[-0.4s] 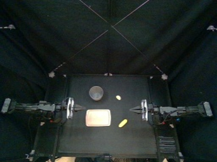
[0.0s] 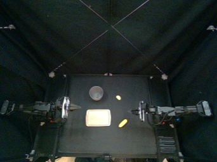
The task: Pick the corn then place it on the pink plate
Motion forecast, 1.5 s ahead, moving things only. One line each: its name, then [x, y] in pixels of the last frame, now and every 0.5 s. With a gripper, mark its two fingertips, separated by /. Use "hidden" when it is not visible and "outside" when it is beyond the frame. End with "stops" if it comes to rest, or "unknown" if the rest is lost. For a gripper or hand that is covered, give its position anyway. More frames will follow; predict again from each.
right gripper: [128, 111]/[128, 111] [128, 118]/[128, 118] [124, 122]/[124, 118] [121, 127]/[120, 118]

